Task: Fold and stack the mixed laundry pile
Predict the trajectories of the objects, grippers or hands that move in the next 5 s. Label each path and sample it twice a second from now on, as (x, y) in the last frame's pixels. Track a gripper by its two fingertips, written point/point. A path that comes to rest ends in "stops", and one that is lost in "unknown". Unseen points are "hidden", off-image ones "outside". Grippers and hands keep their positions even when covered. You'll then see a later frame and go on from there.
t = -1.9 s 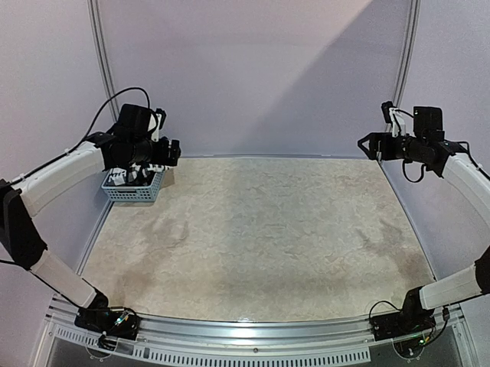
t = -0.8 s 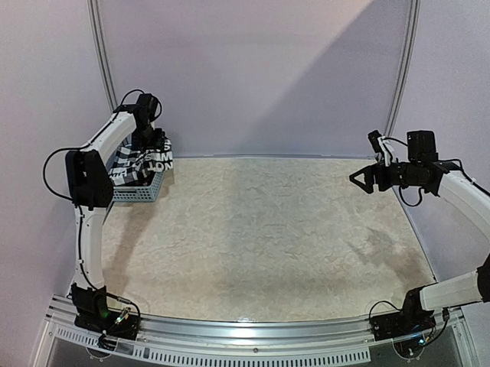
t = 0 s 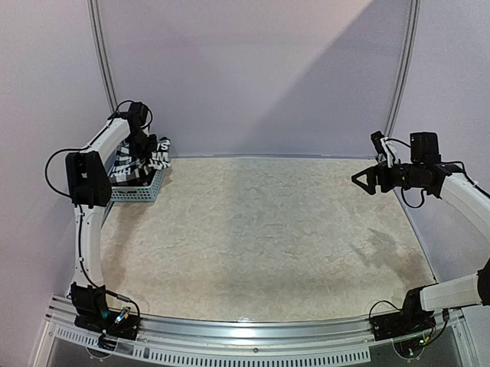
black and white checked shirt: (139, 161) (179, 180) (219, 199) (252, 214) (252, 213) (252, 213) (252, 213) (248, 203) (283, 207) (303, 227) (308, 239)
robot's left gripper: (150, 156)/(151, 156) (152, 63)/(152, 63) (226, 44)/(226, 44) (209, 147)/(224, 143) (158, 180)/(178, 177) (124, 183)/(144, 178) (123, 193)/(143, 187) (121, 193)/(141, 188) (146, 190)/(165, 187) (235, 232)/(247, 243) (248, 265)/(254, 277)
robot's right gripper: (352, 178)/(370, 170) (352, 179)/(369, 171) (359, 163)/(376, 154) (358, 167)/(373, 158) (292, 214)/(294, 193) (230, 237)/(226, 216) (228, 244)/(225, 230) (209, 179)/(209, 179) (336, 62)/(337, 62) (367, 179)/(367, 179) (367, 177)/(368, 177)

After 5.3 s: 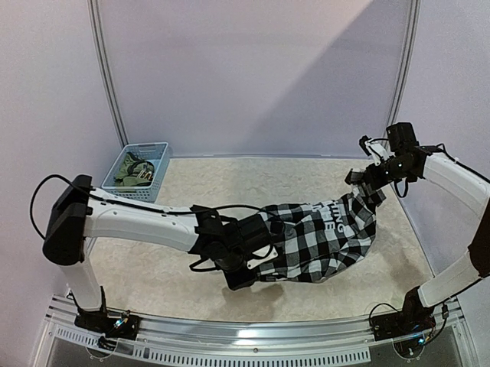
black and white checked shirt: (308, 239) (307, 237) (297, 222) (272, 194) (279, 218) (284, 239) (279, 239) (279, 239) (279, 237) (281, 233) (283, 228)
robot's left gripper: (245, 271)/(251, 285) (238, 273)/(238, 274) (200, 174)/(200, 174) (121, 112)/(121, 112) (145, 138)/(145, 138) (198, 161)/(199, 161) (182, 168)/(197, 172) (210, 228)/(223, 235) (205, 258)/(219, 260) (206, 265)/(219, 267) (207, 270)/(220, 273)
robot's right gripper: (366, 177)/(366, 177) (365, 178)/(366, 178) (374, 140)/(374, 140) (403, 114)/(404, 114) (373, 158)/(373, 158) (378, 185)/(387, 186) (370, 184)/(380, 180) (325, 257)/(323, 237) (307, 286)/(297, 267) (284, 255)/(284, 254) (303, 115)/(307, 111)

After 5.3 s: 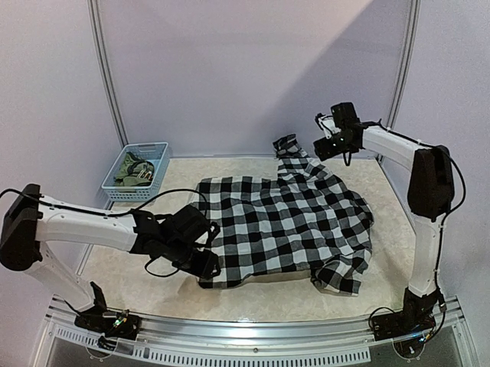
black and white checked shirt: (285, 226) (285, 226) (285, 226) (286, 226) (298, 226) (293, 229) stops
robot's left gripper: (207, 269)/(220, 274) (216, 273)/(226, 290) (204, 273)/(211, 290) (205, 283)/(205, 285) (206, 266)/(206, 266) (190, 279)/(190, 279) stops
robot's right gripper: (316, 151)/(334, 143) (361, 193)/(378, 187) (362, 217)/(379, 215) (369, 217)/(372, 217) (382, 210)/(392, 209) (383, 222)/(392, 222) (371, 227)/(379, 228) (372, 227)/(378, 230) (373, 228)/(376, 231) (373, 228)/(378, 233) (383, 229)/(383, 229)

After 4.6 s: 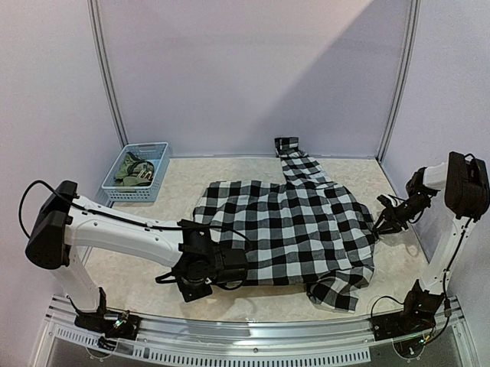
robot's left gripper: (188, 284)/(188, 284) (190, 280)/(190, 280) (198, 277)/(205, 295) (182, 182)/(204, 187) (203, 191)/(220, 188) (219, 187)/(226, 184) (212, 187)/(212, 187) (204, 185)/(207, 184) (194, 168)/(207, 166) (246, 221)/(256, 227) (238, 257)/(250, 262)
robot's right gripper: (374, 231)/(378, 233) (389, 219)/(390, 219) (394, 218)/(403, 218) (387, 186)/(396, 186) (367, 186)/(377, 188) (352, 188)/(361, 190) (355, 195)/(356, 195) (356, 195)/(356, 195) (360, 177)/(370, 179) (361, 239)/(363, 229) (352, 306)/(343, 289)

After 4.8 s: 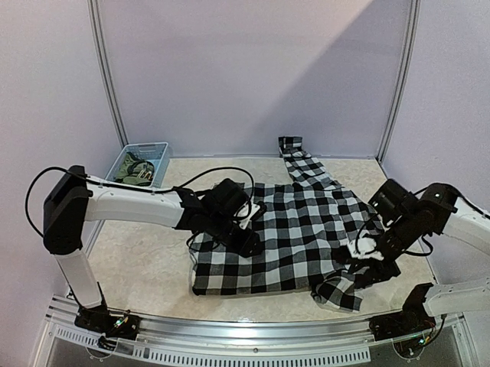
robot's left gripper: (251, 247)/(261, 253) (221, 264)/(234, 268) (212, 257)/(225, 263) (245, 232)/(258, 245) (281, 306)/(283, 323) (285, 291)/(285, 308) (291, 284)/(290, 296) (283, 291)/(283, 291) (272, 306)/(272, 306) (230, 299)/(230, 299) (226, 321)/(226, 321)
robot's right gripper: (355, 287)/(349, 273) (345, 309)/(335, 291) (334, 301)/(332, 297) (327, 276)/(326, 275) (322, 260)/(322, 259) (323, 262)/(322, 260) (323, 262)/(322, 261) (325, 267)/(320, 253) (330, 248)/(329, 232) (336, 233)/(342, 221) (343, 220)/(352, 210)

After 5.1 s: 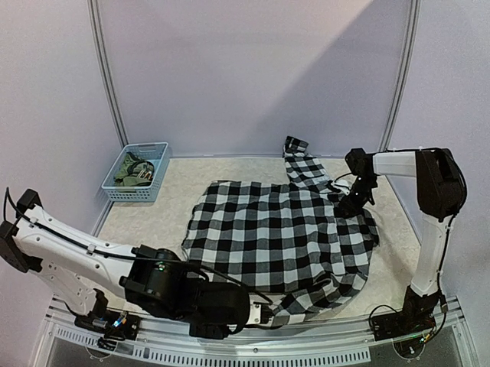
robot's left gripper: (228, 316)/(228, 316) (241, 305)/(240, 309) (209, 226)/(220, 249) (183, 206)/(203, 208) (203, 180)/(222, 177) (205, 192)/(220, 190) (212, 167)/(230, 165) (224, 163)/(243, 162) (203, 177)/(223, 177) (213, 189)/(225, 188) (214, 191)/(214, 191)
robot's right gripper: (345, 217)/(354, 207) (349, 212)/(358, 204) (356, 206)/(366, 196) (363, 207)/(373, 200) (359, 190)/(369, 186) (357, 199)/(366, 196) (331, 158)/(343, 155) (323, 162)/(334, 167) (338, 181)/(349, 181) (347, 190)/(355, 190) (349, 186)/(351, 186)

